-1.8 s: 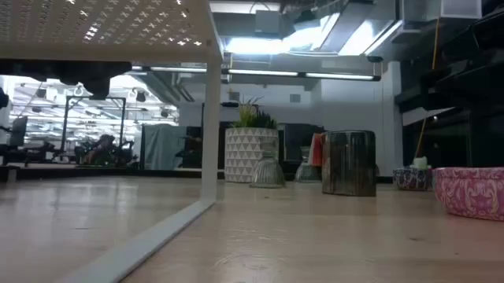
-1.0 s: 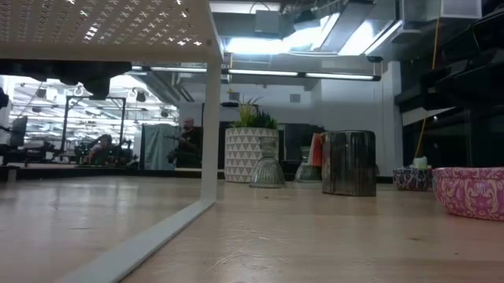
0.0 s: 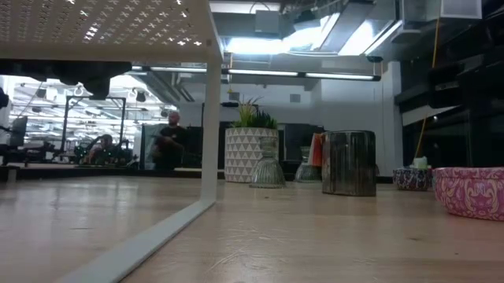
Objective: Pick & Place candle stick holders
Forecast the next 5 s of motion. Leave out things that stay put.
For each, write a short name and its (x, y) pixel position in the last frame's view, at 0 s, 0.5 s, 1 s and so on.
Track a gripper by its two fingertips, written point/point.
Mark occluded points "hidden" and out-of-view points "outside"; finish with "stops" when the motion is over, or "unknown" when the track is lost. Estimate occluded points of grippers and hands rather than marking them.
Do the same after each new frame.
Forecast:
steel cup with red handle: (346, 163) (346, 163) (346, 163) (346, 163) (346, 163) (346, 163) (346, 163) (346, 163) (344, 163) (343, 163) (322, 121)
robot's right gripper: (491, 73)/(468, 78) outside outside/(485, 29) (468, 27)/(396, 52) (406, 69)/(372, 78) (362, 101)/(355, 108) (342, 125)/(339, 130) (341, 146)/(337, 149) (344, 163)/(338, 161) (339, 165)/(334, 162) (320, 128)/(315, 132)

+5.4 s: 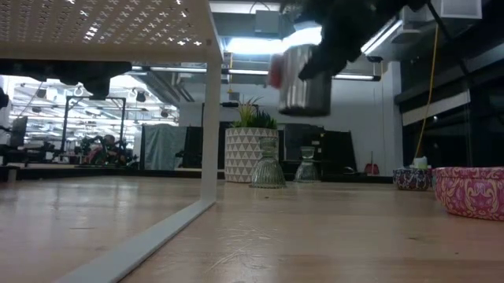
steel cup with red handle: (303, 80) (278, 34) (252, 4) (238, 2) hidden hidden hidden hidden hidden hidden hidden
robot's right gripper: (299, 77)/(296, 88) (275, 13)/(272, 35) outside outside outside outside outside outside outside stops

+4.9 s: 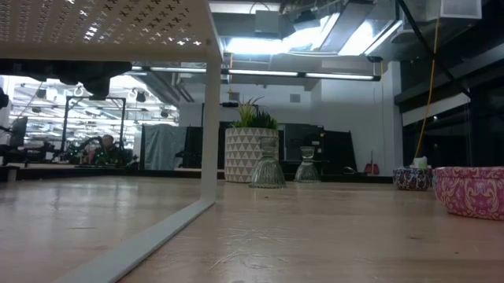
robot's right gripper: outside outside outside outside outside outside (260, 1)/(237, 30) outside/(207, 8) outside/(203, 6) outside/(209, 9) outside

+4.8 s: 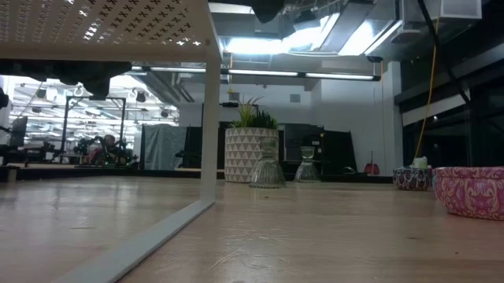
robot's right gripper: outside outside/(195, 3) outside outside outside outside outside outside outside/(109, 4) outside/(94, 4) outside/(151, 2)

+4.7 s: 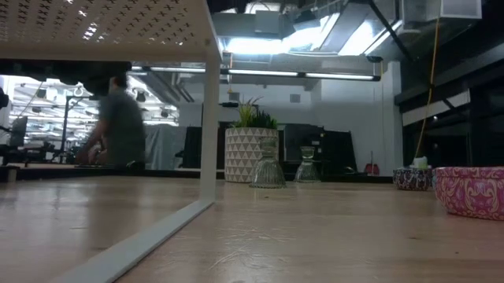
robot's right gripper: (91, 4)/(105, 22) outside outside (373, 1)/(363, 19) outside outside outside outside outside outside outside

